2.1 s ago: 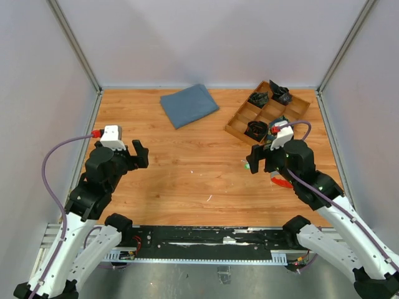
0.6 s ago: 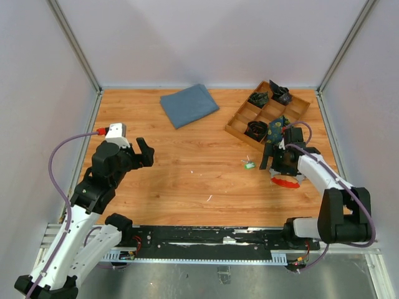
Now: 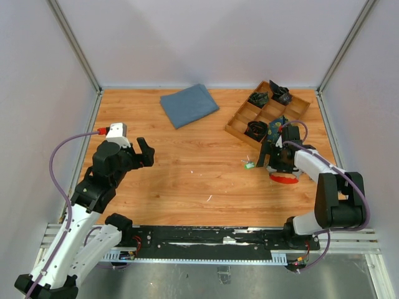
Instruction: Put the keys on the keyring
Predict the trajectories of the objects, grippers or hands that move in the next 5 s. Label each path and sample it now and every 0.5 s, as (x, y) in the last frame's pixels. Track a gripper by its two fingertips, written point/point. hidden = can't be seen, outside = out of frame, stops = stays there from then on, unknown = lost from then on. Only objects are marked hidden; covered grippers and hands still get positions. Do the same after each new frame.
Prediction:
red-handled metal keyring with tagged keys: (285, 174) (284, 176) (269, 182) (224, 197) (212, 199) (210, 197) stops
robot's left gripper: (131, 151)/(153, 149) (131, 151)/(153, 149) (132, 151)/(153, 149) (132, 151)/(154, 149) (135, 151)/(157, 150) (162, 159)/(179, 159) (174, 182)/(187, 182) (176, 180)/(182, 179) (182, 187)/(188, 186) (186, 187)/(192, 186) (190, 187)/(193, 186)
robot's right gripper: (257, 166)/(276, 171) (254, 174)/(273, 178) (236, 182)/(255, 183) (188, 201)/(206, 194) (192, 198)/(209, 185) (219, 187)/(232, 182) (213, 187)/(224, 180) (205, 180)/(214, 175) (226, 172)/(237, 170) (229, 175)/(239, 172) (229, 176)/(240, 173)

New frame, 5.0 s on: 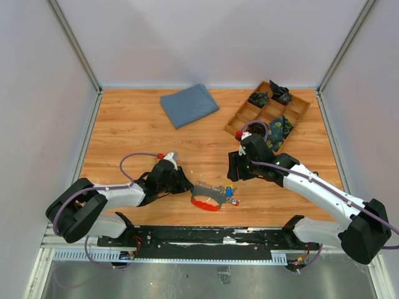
red-handled metal keyring with tagged keys: (209, 197) (206, 193) (199, 172) (212, 176) (222, 182) (219, 185) (219, 186) (222, 185) (229, 184) (234, 181) (230, 184)
robot's left gripper: (190, 186)/(192, 186) (190, 177)/(190, 177) (196, 154)/(196, 154) (217, 163)/(217, 163) (223, 173)/(223, 173) (223, 175)/(223, 175) (224, 175)/(224, 175) (223, 175)/(223, 177) (210, 166)/(211, 173) (217, 163)/(218, 171) (224, 165)/(224, 170)
robot's right gripper: (229, 176)/(240, 173) (232, 170)/(244, 166) (239, 163)/(254, 154) (239, 173)/(245, 160) (233, 184)/(234, 171) (228, 177)/(229, 168) (224, 178)/(224, 172) (224, 176)/(224, 175) (232, 170)/(232, 170) (234, 167)/(234, 167) (230, 168)/(230, 168)

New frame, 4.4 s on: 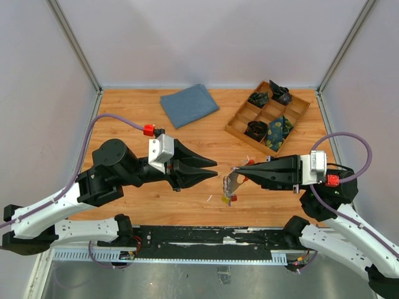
red-handled metal keyring with tagged keys: (234, 181) (231, 183) (227, 186) (229, 184) (222, 183) (219, 178) (215, 179) (213, 182) (218, 184) (216, 183) (215, 178)
robot's left gripper: (217, 164)/(218, 172) (223, 164)/(223, 170) (227, 168)/(227, 171) (227, 167)/(228, 173) (228, 169)/(228, 169) (223, 163)/(223, 163) (216, 172)/(216, 172) (215, 171)/(215, 171) (215, 171)/(215, 171) (214, 170)/(214, 171) (199, 161)/(201, 167)
robot's right gripper: (235, 168)/(235, 167) (230, 168)/(230, 168) (230, 169)/(230, 169) (229, 167)/(229, 167) (228, 168)/(228, 167) (232, 174)/(234, 163) (224, 173)/(226, 164) (217, 171)/(218, 164) (216, 170)/(217, 167) (216, 169)/(216, 169) (218, 164)/(218, 164)

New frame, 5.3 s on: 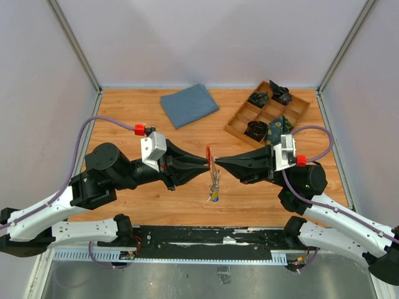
red-handled metal keyring with tagged keys: (213, 173) (215, 176) (216, 179) (216, 184) (219, 185) (216, 187) (212, 188) (213, 188) (214, 187) (215, 184) (210, 181)
robot's left gripper: (209, 162)/(210, 167) (211, 159)/(213, 166) (217, 165)/(218, 170) (218, 169)/(218, 169) (220, 166)/(220, 166) (215, 177)/(215, 177) (213, 178)/(213, 178) (213, 178)/(213, 178) (213, 174)/(213, 177) (198, 162)/(200, 171) (209, 161)/(211, 171)
robot's right gripper: (216, 159)/(216, 159) (221, 163)/(221, 163) (218, 166)/(218, 166) (219, 169)/(220, 168) (223, 172)/(225, 162) (217, 179)/(218, 172) (215, 179)/(216, 174) (213, 179)/(214, 175) (216, 177)/(216, 177) (216, 169)/(216, 169) (219, 169)/(219, 168)

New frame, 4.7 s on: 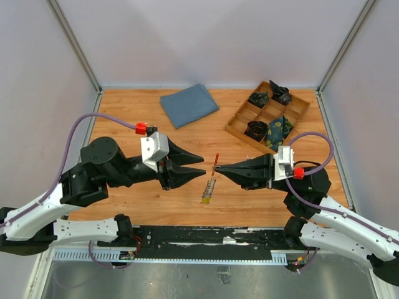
red-handled metal keyring with tagged keys: (211, 181) (209, 182) (211, 184) (215, 188) (216, 188) (218, 188) (218, 188) (217, 186) (213, 186) (212, 185) (211, 184)
robot's left gripper: (204, 160)/(207, 171) (211, 163)/(212, 171) (215, 169)/(216, 174) (216, 171)/(216, 174) (217, 172)/(217, 175) (218, 174)/(218, 175) (218, 175)/(218, 175) (217, 172)/(217, 172) (214, 174)/(214, 174) (211, 172)/(211, 172) (210, 170)/(210, 170)
robot's right gripper: (216, 167)/(216, 167) (217, 171)/(217, 171) (217, 172)/(217, 171) (216, 172)/(216, 172) (217, 173)/(217, 173) (217, 173)/(217, 172) (217, 175)/(217, 172) (222, 175)/(223, 167) (217, 174)/(217, 168) (215, 170)/(215, 170) (216, 168)/(217, 167)

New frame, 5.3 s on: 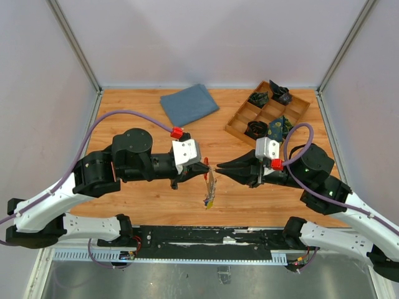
red-handled metal keyring with tagged keys: (209, 183) (211, 184) (214, 185) (213, 184) (214, 183) (213, 184) (214, 183) (210, 178) (212, 175) (207, 178) (207, 181)
robot's left gripper: (209, 171)/(209, 171) (209, 171)/(209, 171) (207, 166)/(208, 173) (211, 164)/(213, 173) (216, 169)/(216, 170) (215, 168)/(216, 172) (215, 168)/(215, 168) (210, 167)/(210, 167) (212, 160)/(212, 160) (209, 167)/(209, 167) (208, 174)/(208, 174)
robot's right gripper: (216, 168)/(216, 165) (213, 169)/(213, 169) (217, 169)/(217, 169) (217, 168)/(217, 168) (217, 168)/(217, 168) (216, 170)/(216, 170) (217, 170)/(217, 166) (236, 157)/(245, 143) (237, 153)/(249, 141) (236, 159)/(247, 147) (231, 166)/(240, 153)

